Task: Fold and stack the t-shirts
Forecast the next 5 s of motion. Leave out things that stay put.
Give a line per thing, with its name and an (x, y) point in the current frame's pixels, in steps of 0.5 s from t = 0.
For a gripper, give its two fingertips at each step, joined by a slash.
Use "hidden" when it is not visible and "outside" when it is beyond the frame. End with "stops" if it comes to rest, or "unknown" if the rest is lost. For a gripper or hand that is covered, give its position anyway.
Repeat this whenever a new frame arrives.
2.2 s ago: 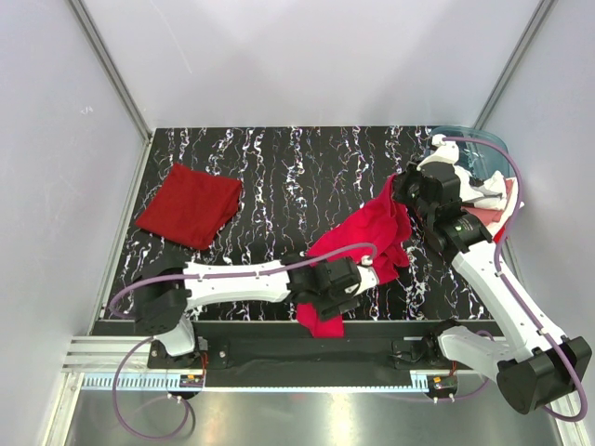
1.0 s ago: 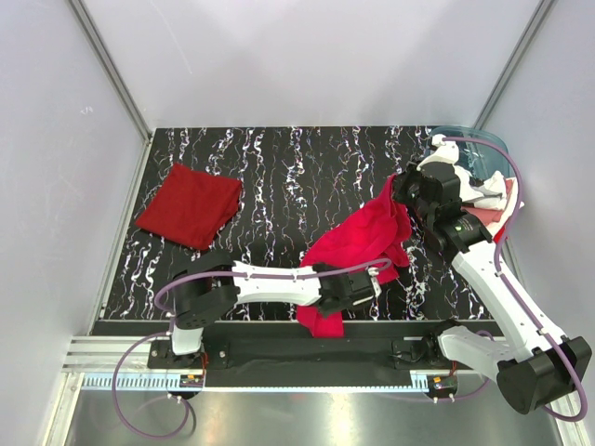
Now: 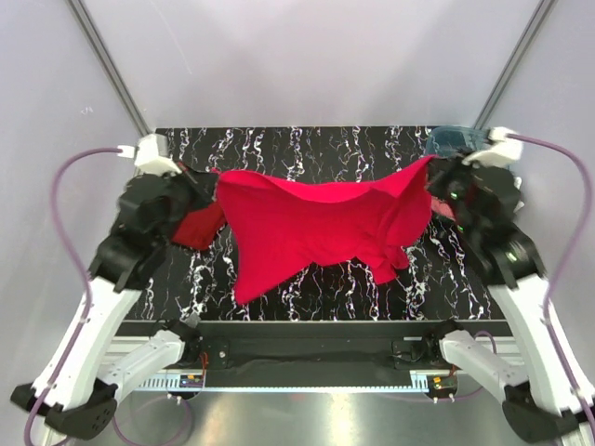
bright red t-shirt: (318, 221) (377, 227) (337, 274) (316, 256) (320, 226) (322, 216) stops
robot's left gripper: (212, 178)/(212, 178) (108, 172)/(108, 172) (217, 154)/(217, 154) (235, 188)/(235, 188) (232, 146)/(232, 146) (205, 166)/(224, 147) (195, 206)/(213, 182) (202, 264)/(221, 244) (205, 265)/(221, 247) (209, 267)/(226, 249) (210, 266)/(227, 249)
robot's right gripper: (430, 158)/(430, 158) (560, 162)/(560, 162) (430, 121)/(430, 121) (384, 161)/(384, 161) (377, 127)/(377, 127) (371, 121)/(392, 127) (389, 178)/(413, 193) (380, 231)/(404, 244) (366, 277)/(388, 284) (366, 301)/(390, 308) (367, 305)/(385, 309)

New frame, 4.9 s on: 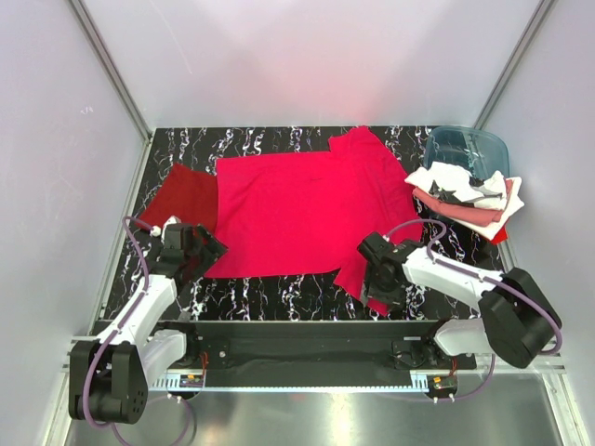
robot's left gripper: (210, 266)/(227, 249) (211, 266)/(227, 249) (212, 263)/(225, 249) (200, 267)/(216, 252) (210, 274)/(218, 268) (215, 265)/(215, 265) (216, 261)/(216, 261) (216, 258)/(216, 258) (215, 257)/(215, 257) (210, 251)/(210, 251) (216, 241)/(216, 241)
robot's right gripper: (367, 305)/(387, 310) (375, 300)/(378, 301) (364, 280)/(374, 281) (367, 286)/(380, 287) (368, 288)/(381, 289) (369, 294)/(389, 297) (368, 300)/(391, 303) (367, 298)/(386, 301) (375, 299)/(375, 299) (370, 270)/(370, 270) (370, 231)/(370, 231)

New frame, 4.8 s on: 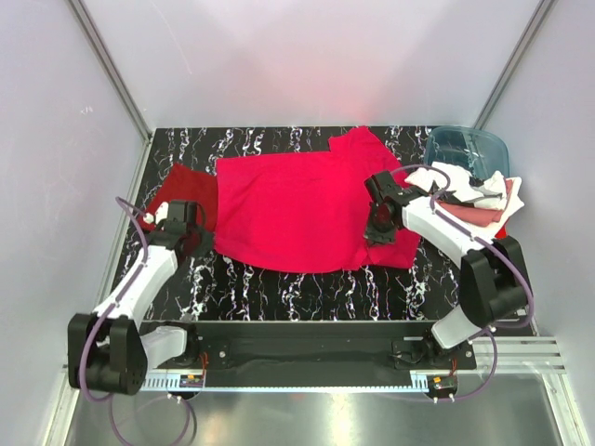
bright red t-shirt: (320, 207) (319, 199) (318, 195) stops
robot's left gripper: (213, 244)/(213, 244) (215, 240)/(215, 240) (215, 233)/(215, 233) (213, 225)/(213, 225) (216, 223)/(216, 223) (211, 228)/(216, 209) (197, 218)/(207, 192) (199, 243)/(211, 221) (194, 242)/(205, 221) (187, 241)/(196, 220) (164, 245)/(166, 226)
robot's right gripper: (370, 245)/(370, 245) (367, 214)/(367, 214) (368, 194)/(368, 194) (367, 186)/(367, 186) (370, 183)/(370, 183) (368, 175)/(376, 179) (367, 197)/(382, 205) (372, 221)/(383, 228) (388, 223)/(390, 225) (394, 225)/(395, 226) (394, 225)/(395, 225)

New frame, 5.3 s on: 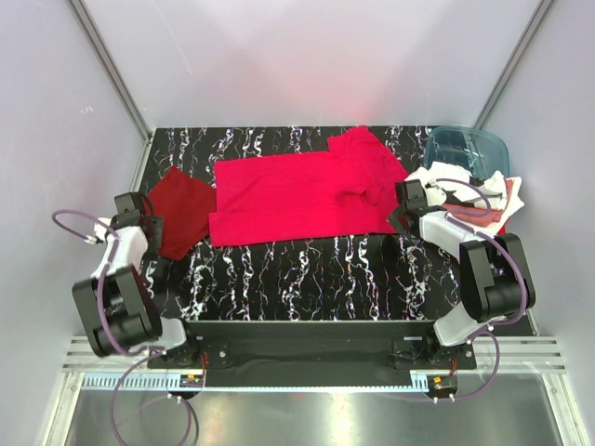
folded dark red t-shirt: (182, 211) (181, 212) (179, 210) (173, 217) (164, 218) stops
robot's left gripper: (157, 253)/(160, 232) (172, 240)/(182, 216) (187, 231)/(196, 213) (163, 246)/(169, 225) (185, 220)/(200, 199) (259, 226)/(278, 215) (263, 224)/(283, 214) (260, 224)/(280, 214) stops
robot's right gripper: (394, 223)/(395, 224) (393, 221)/(397, 225) (392, 221)/(396, 224) (387, 213)/(392, 217) (371, 211)/(371, 211) (363, 201)/(363, 201) (363, 174)/(367, 176) (365, 156)/(385, 163) (365, 163)/(382, 168) (371, 167)/(383, 171) (376, 167)/(376, 167)

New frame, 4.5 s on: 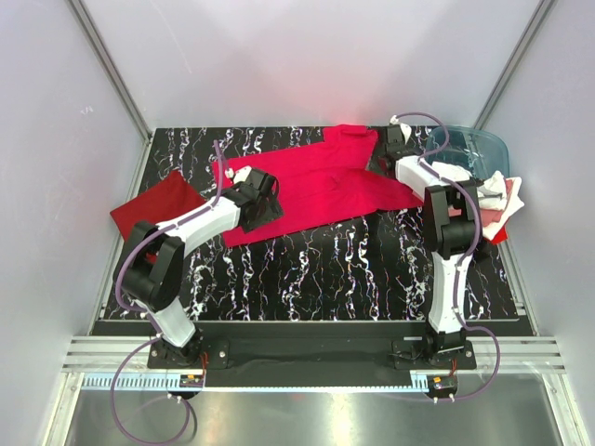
bright red t-shirt: (316, 184) (316, 184) (316, 184) (316, 184) (316, 184) (316, 184) (316, 184) (316, 184) (316, 184) (317, 187) (327, 205)
robot's left gripper: (258, 226)/(278, 216) (258, 226)/(278, 216) (258, 226)/(278, 216) (258, 225)/(278, 215) (258, 223)/(278, 213) (243, 218)/(270, 203) (229, 223)/(255, 206) (226, 228)/(252, 210) stops
robot's right gripper: (372, 167)/(383, 170) (375, 167)/(375, 167) (371, 176)/(371, 176) (370, 173)/(370, 173) (364, 152)/(370, 153) (374, 171)/(395, 178) (385, 189)/(405, 204) (384, 194)/(400, 210) (385, 195)/(396, 208) (384, 214)/(384, 214) (401, 254)/(405, 258)

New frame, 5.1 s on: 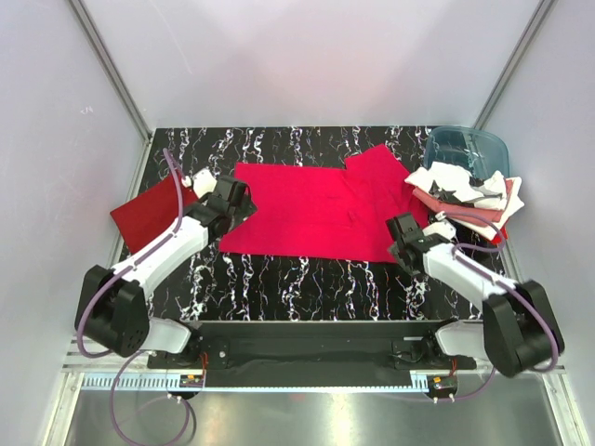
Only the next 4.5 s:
bright red t-shirt: (330, 210) (330, 210) (330, 210) (330, 210) (329, 210) (324, 214) (319, 221) stops
robot's left gripper: (221, 228)/(246, 209) (212, 234)/(233, 214) (198, 238)/(215, 217) (205, 218)/(226, 196) (221, 215)/(242, 195) (220, 214)/(242, 195) (216, 216)/(236, 196) (214, 188)/(233, 169) (216, 184)/(232, 168) (224, 181)/(229, 176)
robot's right gripper: (399, 252)/(412, 265) (376, 203)/(392, 213) (360, 205)/(377, 213) (321, 214)/(338, 216) (291, 236)/(309, 232) (274, 261)/(290, 252) (284, 242)/(304, 234) (342, 184)/(360, 187) (357, 154)/(375, 158) (365, 162)/(384, 165)

